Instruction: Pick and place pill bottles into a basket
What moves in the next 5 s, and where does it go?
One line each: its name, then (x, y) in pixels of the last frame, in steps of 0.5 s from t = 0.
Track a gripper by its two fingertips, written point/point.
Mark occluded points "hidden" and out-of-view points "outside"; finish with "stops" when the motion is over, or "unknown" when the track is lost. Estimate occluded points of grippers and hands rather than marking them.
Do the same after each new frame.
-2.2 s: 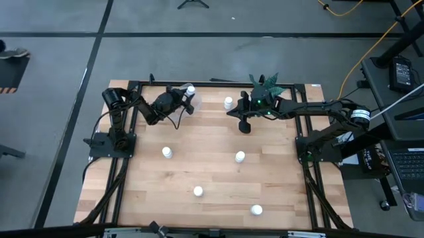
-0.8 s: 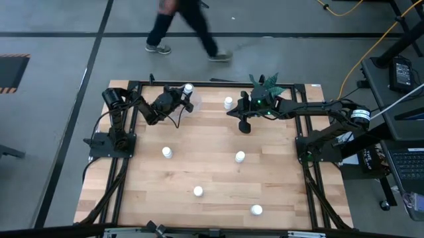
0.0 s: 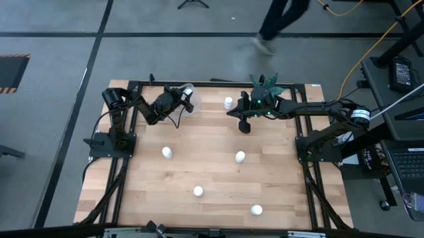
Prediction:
robot's left gripper: (187, 88)/(192, 92) (187, 87)/(193, 92) (192, 92)/(197, 98) (189, 111)/(190, 114) (185, 137)/(185, 137) (183, 142)/(182, 147) (170, 140)/(169, 149) (162, 141)/(163, 149) (162, 147)/(163, 155) stops

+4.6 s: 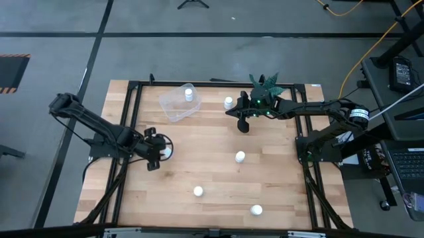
robot's left gripper: (163, 147)/(164, 154) (166, 148)/(167, 156) (168, 146)/(169, 153) stops

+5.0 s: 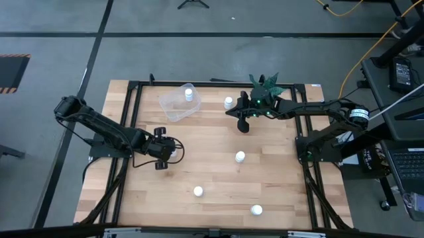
white pill bottle: (172, 151) (172, 151) (175, 142) (179, 123) (178, 102) (177, 95) stops
robot's left gripper: (171, 146)/(171, 152) (171, 146)/(171, 152) (172, 137)/(172, 144) (179, 116)/(181, 123) (175, 100)/(178, 106) (174, 97)/(177, 102) (176, 93)/(180, 98) stops

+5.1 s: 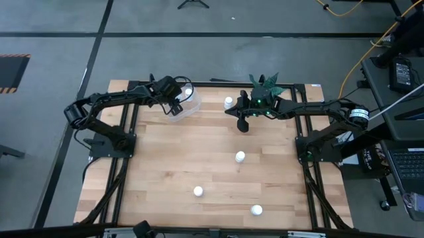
robot's left gripper: (175, 95)/(178, 100) (176, 95)/(179, 100) (175, 94)/(179, 100) (175, 94)/(179, 100) (174, 92)/(178, 98) (176, 86)/(180, 93) (179, 100)/(180, 108) (180, 126)/(180, 129) (184, 134)/(184, 134) (184, 128)/(184, 128) (184, 128)/(184, 129)
robot's right gripper: (225, 113)/(225, 112) (225, 113)/(225, 112) (225, 113)/(225, 112) (225, 113)/(225, 112) (225, 113)/(225, 112) (225, 113)/(225, 112) (225, 113)/(225, 112) (225, 112)/(225, 112) (227, 115)/(227, 115) (235, 134)/(235, 134) (245, 149)/(245, 148)

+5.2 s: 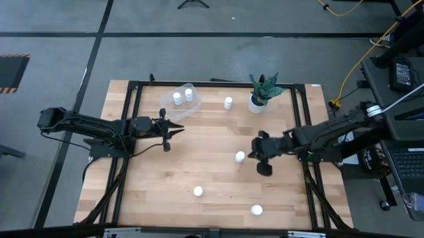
robot's right gripper: (248, 157)/(248, 157) (258, 163)/(259, 162) (260, 163)/(260, 163) (260, 161)/(260, 161) (260, 162)/(260, 161) (260, 162)/(260, 161) (261, 165)/(259, 156) (257, 160)/(257, 148) (254, 159)/(255, 149) (251, 164)/(252, 153) (246, 166)/(247, 156)

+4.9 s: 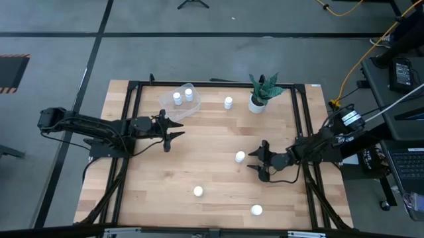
white pill bottle: (240, 157) (239, 157) (238, 158) (238, 158) (238, 158) (238, 158) (235, 158) (233, 155) (234, 147) (229, 136) (226, 132)
robot's right gripper: (247, 166)/(248, 156) (240, 167)/(241, 156) (237, 165)/(239, 155) (235, 165)/(237, 155) (234, 164)/(236, 154) (235, 162)/(236, 156) (232, 164)/(233, 158) (229, 164)/(229, 157) (232, 152)/(232, 146) (225, 143)/(224, 136) (222, 138)/(222, 131)

